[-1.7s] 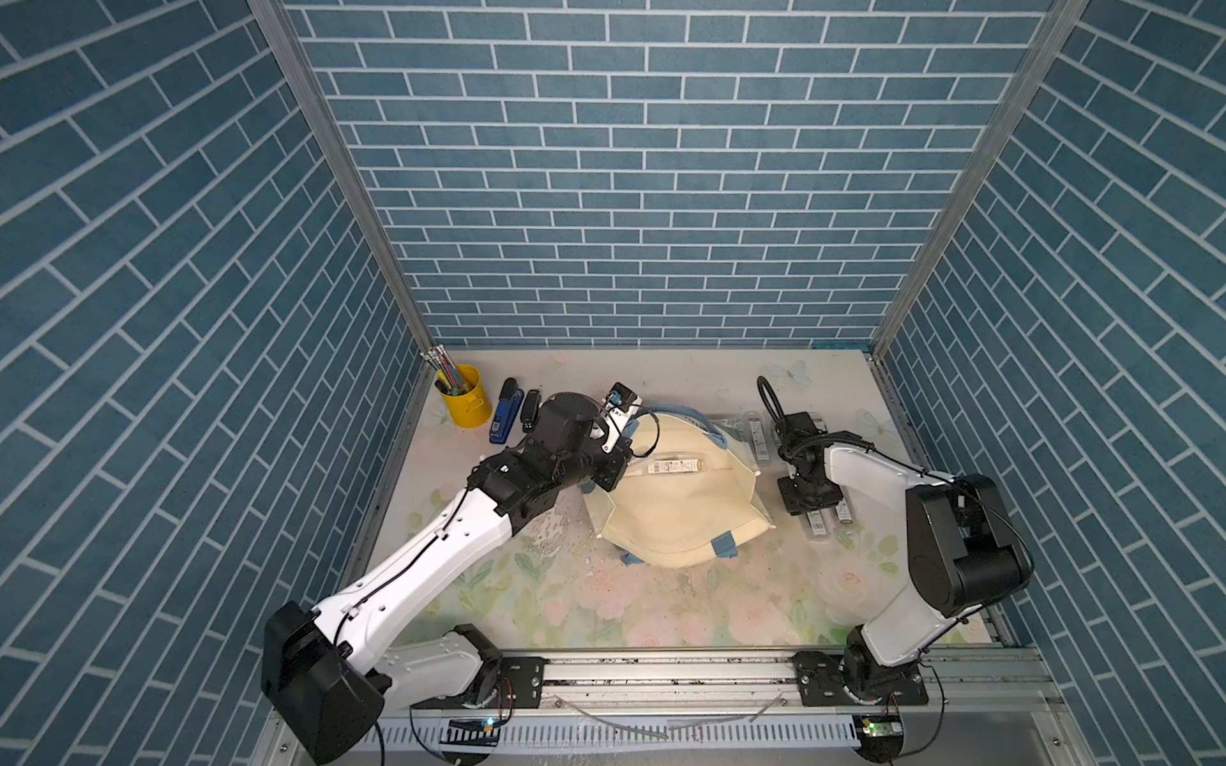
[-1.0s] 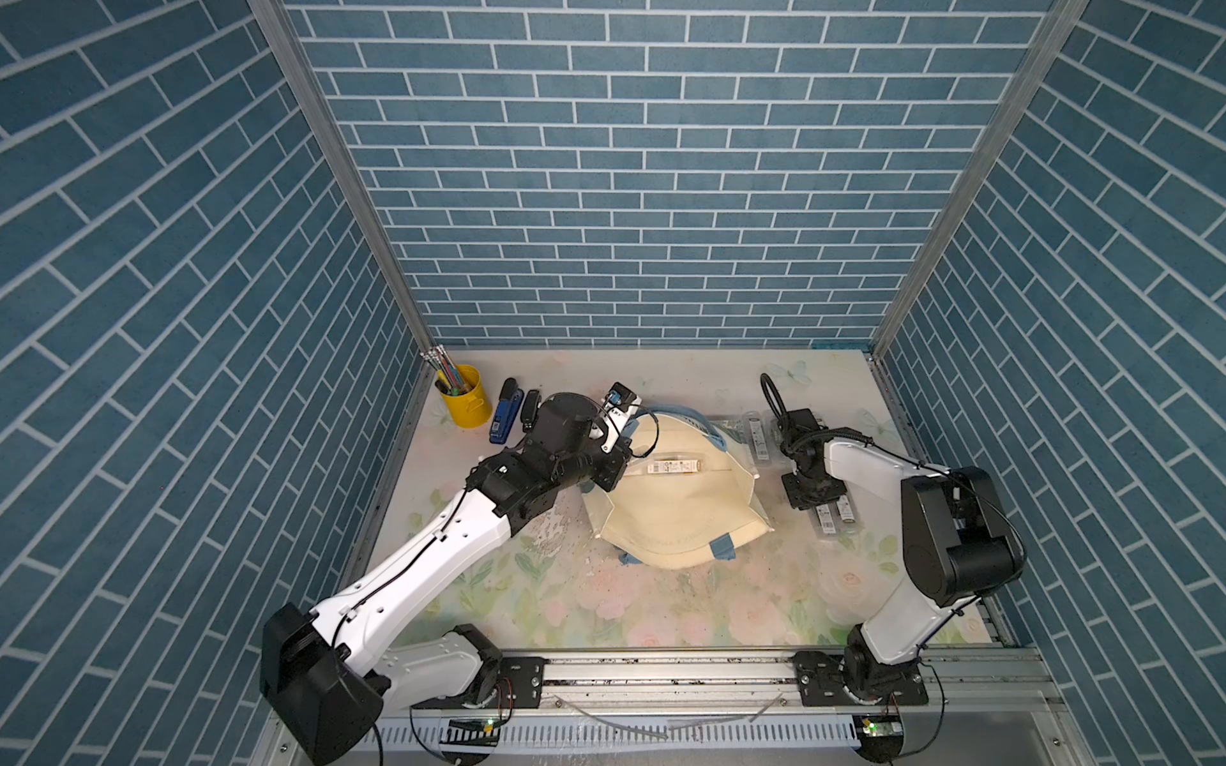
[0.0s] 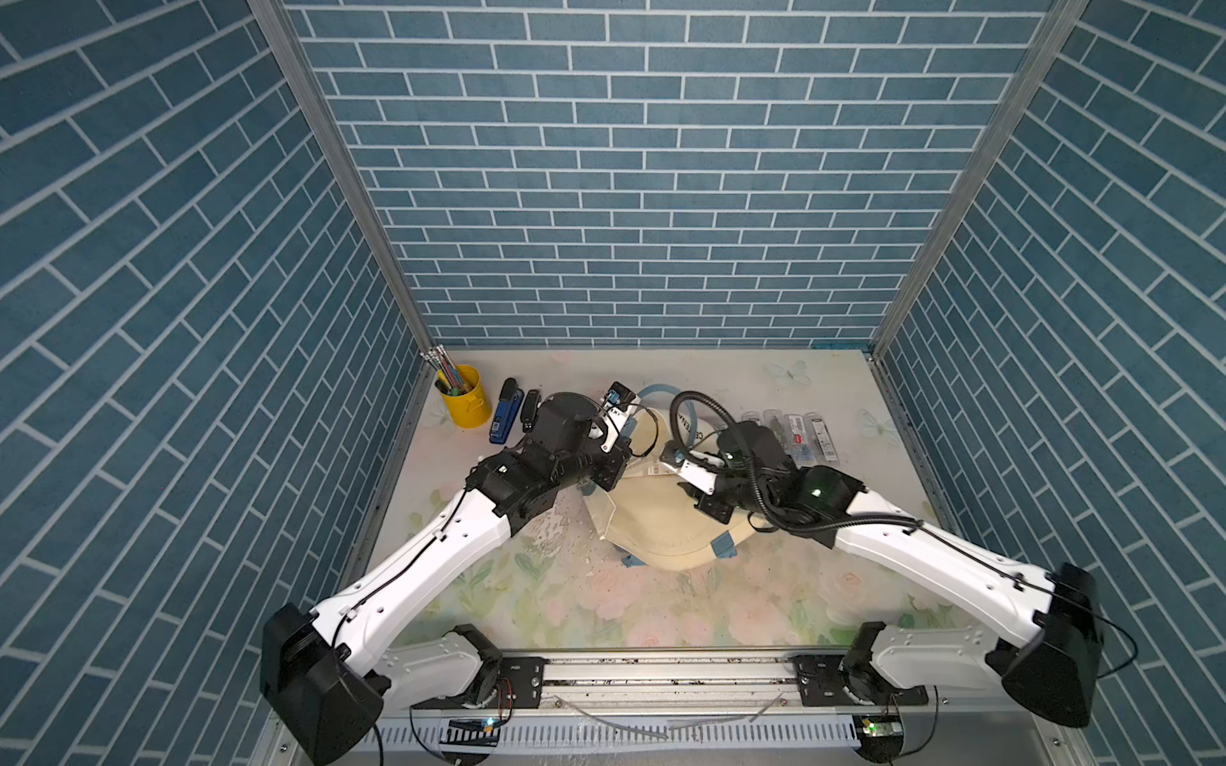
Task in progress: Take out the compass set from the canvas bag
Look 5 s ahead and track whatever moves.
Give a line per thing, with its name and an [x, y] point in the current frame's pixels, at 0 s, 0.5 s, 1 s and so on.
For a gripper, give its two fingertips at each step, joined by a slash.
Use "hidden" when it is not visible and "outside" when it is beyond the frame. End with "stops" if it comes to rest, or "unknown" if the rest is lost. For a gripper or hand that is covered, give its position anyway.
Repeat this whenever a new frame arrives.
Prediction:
cream canvas bag with blue handles: [672, 484] [658, 493] [652, 498] [658, 497] [665, 496] [666, 493] [663, 490] [662, 488] [659, 484] [653, 482] [647, 481]
robot's right gripper: [680, 484]/[686, 469] [657, 483]/[662, 465] [636, 513]/[637, 493] [682, 489]/[685, 474] [650, 497]/[651, 476] [631, 487]/[629, 467] [626, 476]/[625, 463] [625, 469]/[625, 455] [625, 469]/[624, 458] [611, 455]/[611, 447] [612, 443]/[612, 439]

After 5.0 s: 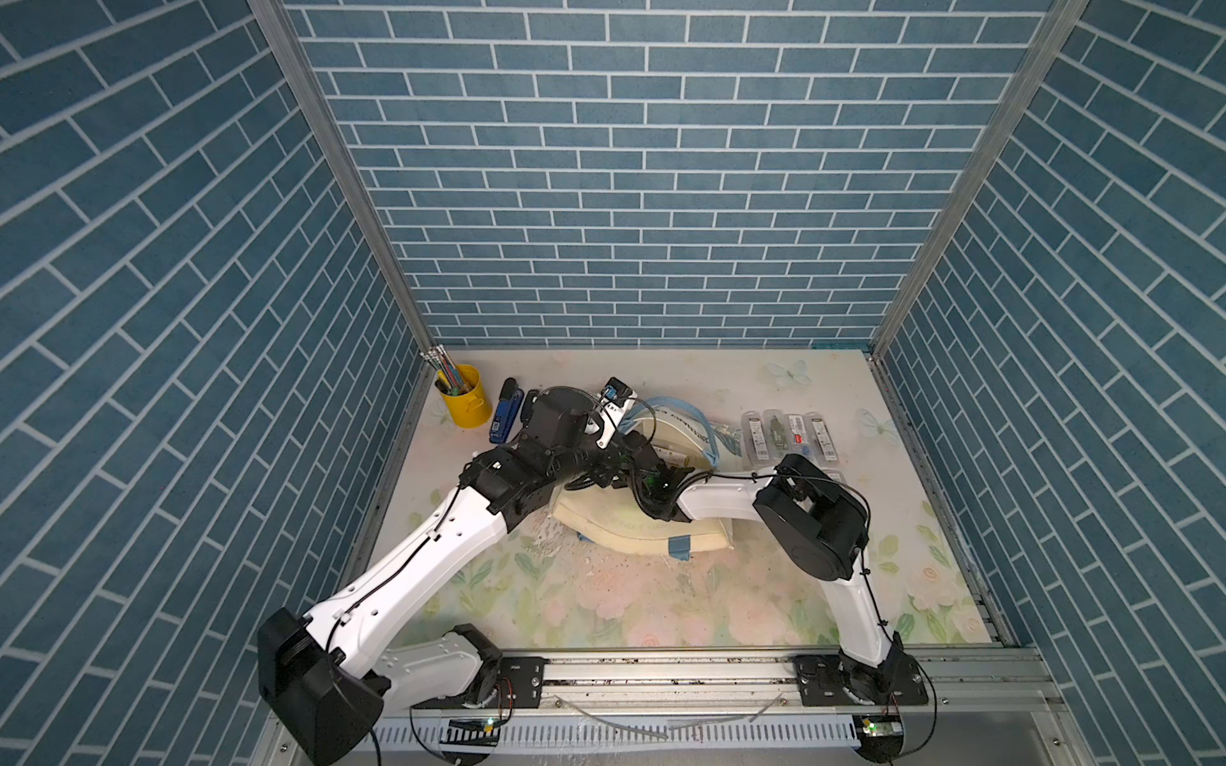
robot's right gripper: [612, 444]/[612, 440] [626, 455]/[626, 454] [642, 464]/[642, 463] [652, 469]/[652, 468] [658, 478]/[662, 463] [663, 480]/[668, 459] [669, 493]/[671, 469] [675, 481]/[676, 459] [667, 479]/[670, 463] stops

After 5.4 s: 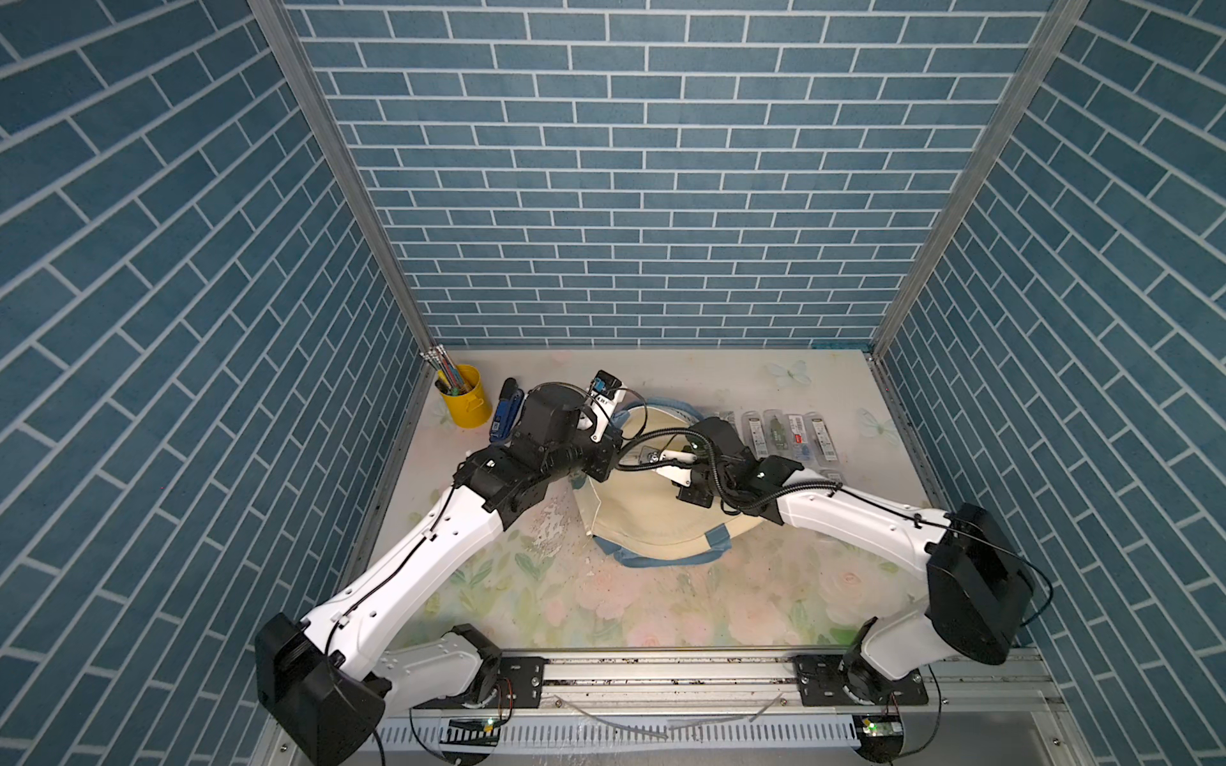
clear plastic compass set case: hidden hidden [757, 496] [784, 485] [791, 501] [792, 509] stops
robot's left gripper: [618, 432]/[620, 433] [616, 432]/[618, 433] [616, 432]/[618, 433] [616, 432]/[618, 433] [616, 432]/[618, 433] [616, 432]/[618, 433] [615, 431]/[618, 433] [615, 431]/[617, 432] [615, 433]/[617, 434] [625, 429]/[627, 430] [580, 440]/[615, 460]
robot's right gripper: [670, 473]/[672, 464] [667, 473]/[670, 463] [717, 452]/[723, 443] [788, 436]/[797, 432] [793, 497]/[801, 495] [793, 500]/[806, 496] [784, 504]/[802, 499] [784, 503]/[806, 497] [776, 443]/[800, 437] [678, 428]/[688, 415] [682, 415]/[682, 415]

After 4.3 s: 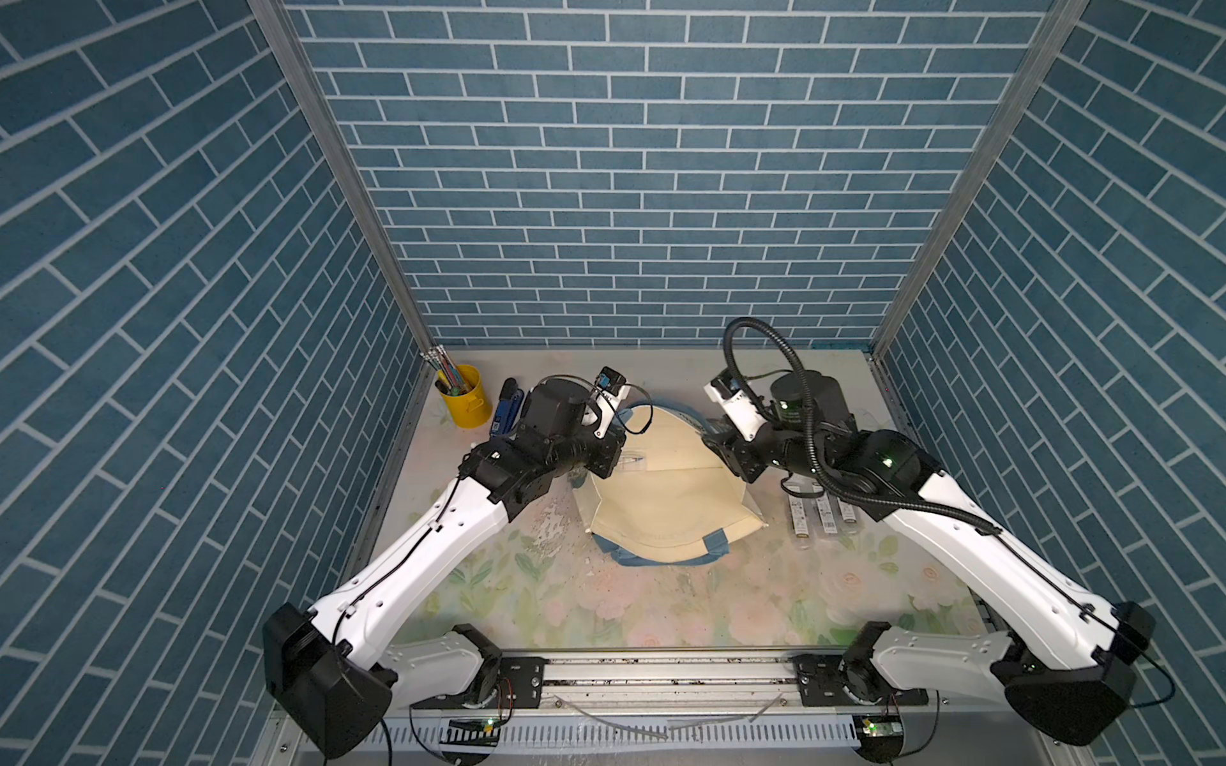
robot's left gripper: [620, 430]/[622, 431] [609, 425]/[633, 441] [570, 481]/[613, 502] [590, 470]/[604, 475] [593, 466]/[595, 467] [595, 471]/[597, 472] [596, 476]/[598, 477] [602, 490]/[603, 491] stops
robot's right gripper: [706, 438]/[725, 419] [676, 418]/[677, 417] [681, 413]/[682, 413] [681, 411]/[682, 411] [685, 405]/[687, 403] [684, 430]/[690, 416] [647, 493]/[647, 482] [642, 487]/[643, 470] [630, 484]/[634, 458] [634, 493]/[639, 473] [643, 491]/[649, 477]

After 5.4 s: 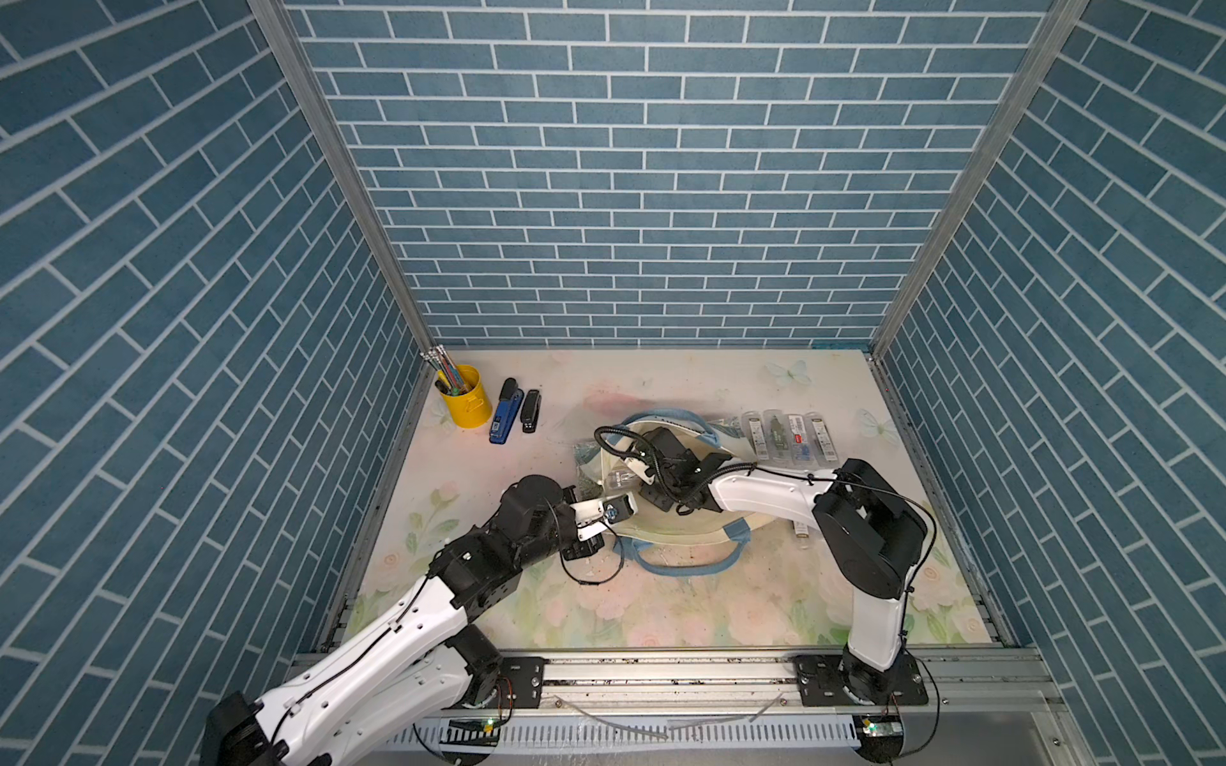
cream canvas bag with blue handles: [674, 486] [673, 481] [671, 475] [670, 473] [683, 494] [705, 520] [709, 529] [704, 531] [694, 528] [687, 524] [681, 522]
robot's left gripper: [614, 504]/[614, 505] [618, 524]/[618, 525] [621, 526]/[621, 528] [616, 524]/[616, 526] [617, 517]/[617, 518] [620, 513]/[620, 515] [617, 513]/[617, 514] [611, 510]/[611, 512] [601, 502]/[602, 504] [598, 501]/[599, 502] [577, 487]/[600, 519]
robot's right gripper: [649, 481]/[655, 470] [650, 459]/[657, 453] [644, 449]/[651, 444] [645, 455]/[652, 448] [682, 465]/[696, 438] [683, 488]/[696, 451] [669, 491]/[675, 466] [674, 477]/[682, 452] [679, 517]/[688, 479] [679, 524]/[687, 488] [676, 494]/[676, 493]

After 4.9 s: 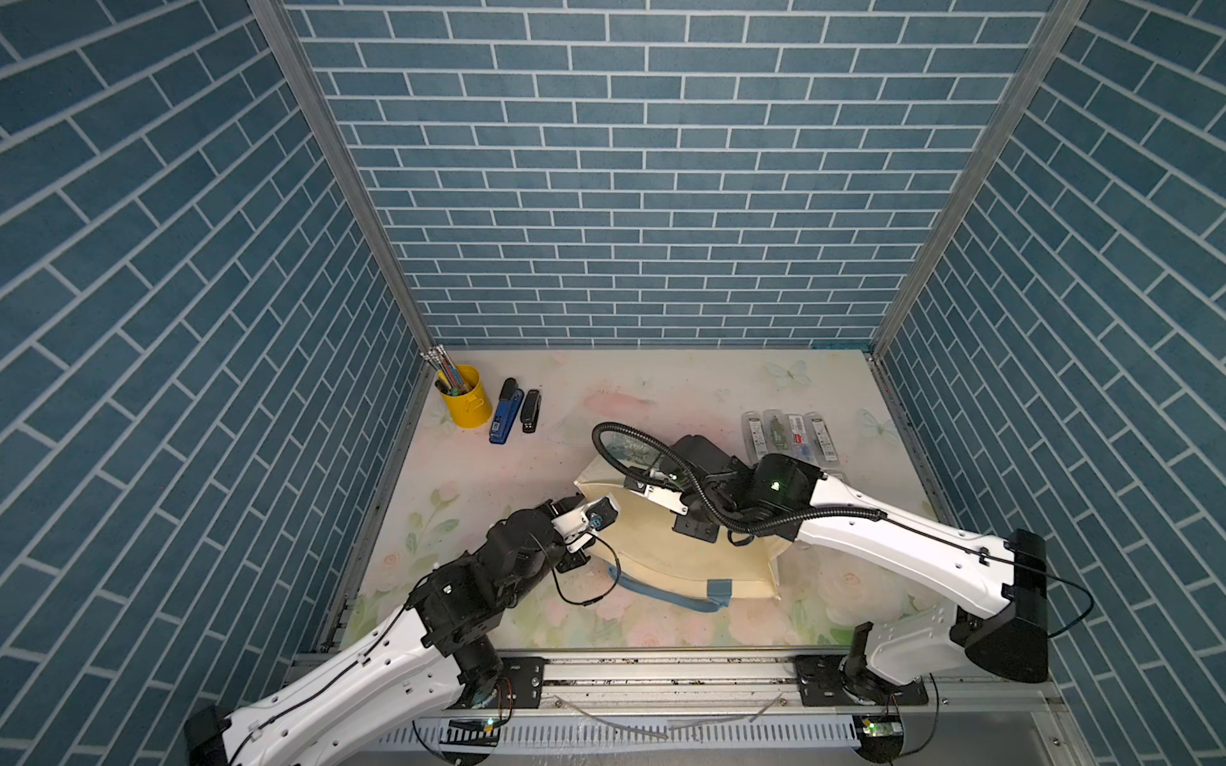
robot's left gripper: [587, 494]/[599, 512] [569, 461]/[601, 507] [584, 446]/[611, 493] [615, 461]/[620, 471] [613, 455]/[615, 457] [616, 453]/[617, 455] [622, 458]/[623, 460] [621, 463]/[622, 465] [617, 461]/[618, 463] [618, 454]/[619, 456] [613, 450]/[614, 452]
robot's right gripper: [676, 500]/[678, 495] [668, 477]/[669, 476] [658, 464]/[659, 463] [658, 452]/[659, 451] [680, 484]/[685, 455] [664, 527]/[664, 506] [643, 496]/[644, 474] [635, 495]/[639, 467] [634, 491]/[638, 471] [653, 499]/[657, 479] [661, 502]/[667, 478]

